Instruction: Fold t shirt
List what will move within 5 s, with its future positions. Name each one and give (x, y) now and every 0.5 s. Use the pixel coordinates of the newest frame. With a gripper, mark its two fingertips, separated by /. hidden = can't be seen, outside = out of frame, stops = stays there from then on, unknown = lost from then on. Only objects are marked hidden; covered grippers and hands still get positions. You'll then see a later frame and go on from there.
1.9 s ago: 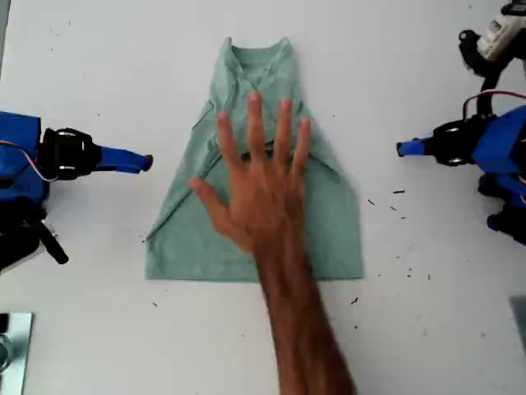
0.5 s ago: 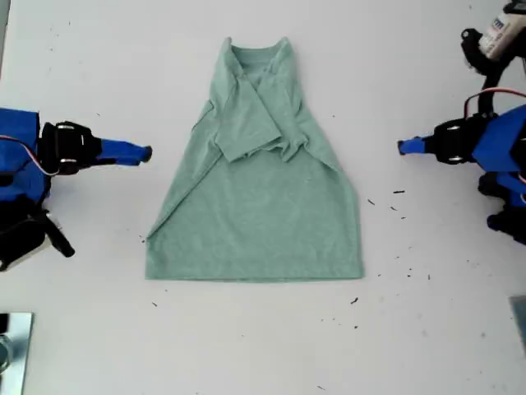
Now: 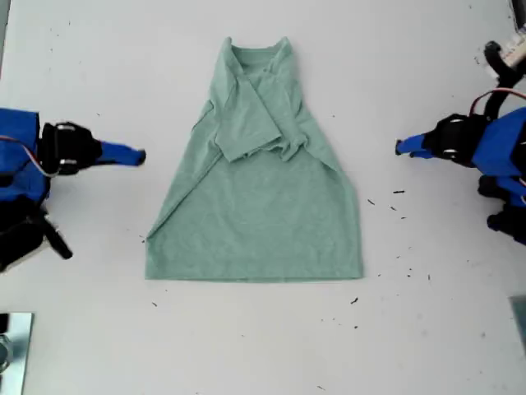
green t-shirt: (256, 181) (256, 181) (256, 181) (256, 181) (256, 181) (267, 188) (297, 200) (289, 201) (281, 203) (275, 204) (275, 204)
robot's left gripper: (144, 164)/(144, 164) (143, 169)/(143, 169) (143, 172)/(144, 172) (143, 176)/(143, 176) (143, 179)/(143, 179) (143, 182)/(143, 182) (143, 183)/(143, 183) (143, 183)/(143, 183) (142, 187)/(142, 187) (142, 187)/(143, 187) (131, 202)/(131, 202)
robot's right gripper: (411, 152)/(404, 150) (410, 158)/(408, 157) (393, 199)/(356, 211) (381, 231)/(346, 237) (359, 240)/(342, 242) (372, 242)/(370, 242) (370, 242)/(369, 242) (326, 258)/(310, 265) (358, 267)/(323, 288) (422, 196)/(418, 197) (424, 191)/(422, 192)

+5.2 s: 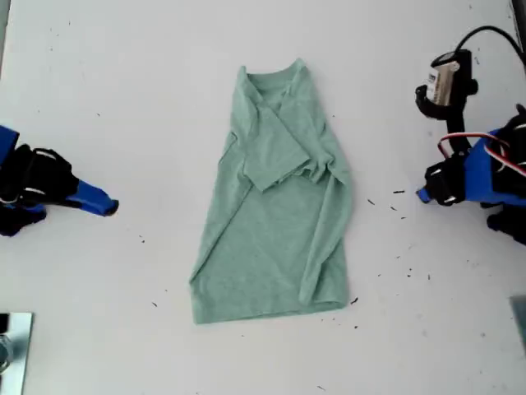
green t-shirt: (275, 204) (275, 204) (275, 204) (275, 203) (262, 203) (253, 195) (261, 189) stops
robot's left gripper: (115, 211)/(115, 211) (154, 245)/(159, 247) (181, 272)/(207, 283) (192, 276)/(212, 283) (199, 276)/(200, 276) (164, 244)/(165, 244) (243, 269)/(250, 272) (235, 240)/(262, 250) (145, 202)/(147, 201) (125, 209)/(127, 208) (161, 237)/(181, 245)
robot's right gripper: (424, 190)/(422, 191) (419, 189)/(418, 189) (418, 188)/(416, 188) (417, 189)/(415, 190) (416, 192)/(415, 192) (415, 192)/(414, 193) (416, 195)/(414, 195) (416, 195)/(414, 195) (416, 195)/(415, 195) (420, 195)/(417, 196) (318, 233)/(282, 252)

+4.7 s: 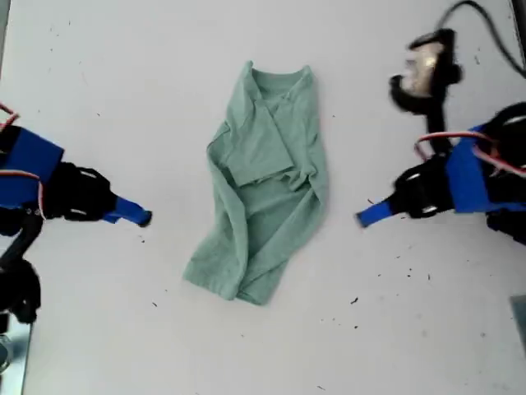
green t-shirt: (261, 187) (261, 187) (261, 188) (262, 193) (263, 197) (264, 198) (265, 200) (264, 218) (256, 205) (254, 177) (256, 166)
robot's left gripper: (129, 221)/(145, 223) (182, 245)/(204, 256) (206, 247)/(223, 255) (222, 275)/(222, 275) (224, 276)/(225, 276) (226, 277)/(227, 277) (229, 278)/(230, 278) (228, 318)/(229, 318) (250, 292)/(250, 292) (249, 181)/(250, 181) (175, 56)/(188, 45)
robot's right gripper: (392, 203)/(360, 215) (289, 251)/(256, 269) (281, 262)/(258, 274) (289, 272)/(284, 275) (306, 280)/(274, 301) (290, 283)/(259, 298) (301, 288)/(297, 290) (316, 316)/(313, 318) (288, 255)/(285, 258) (295, 150)/(288, 153) (328, 70)/(314, 69)

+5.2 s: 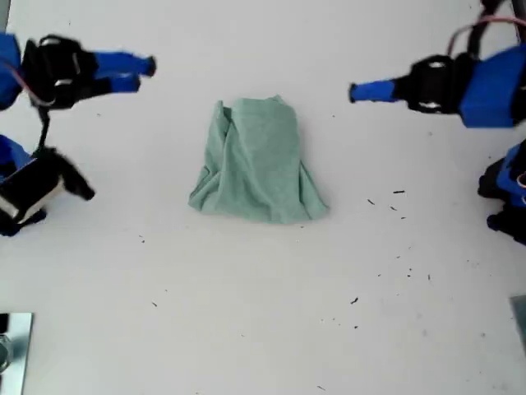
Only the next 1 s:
robot's left gripper: (148, 81)/(154, 73) (144, 152)/(148, 149) (145, 155)/(149, 153)
robot's right gripper: (368, 91)/(356, 90) (401, 153)/(396, 150) (409, 151)/(404, 153)

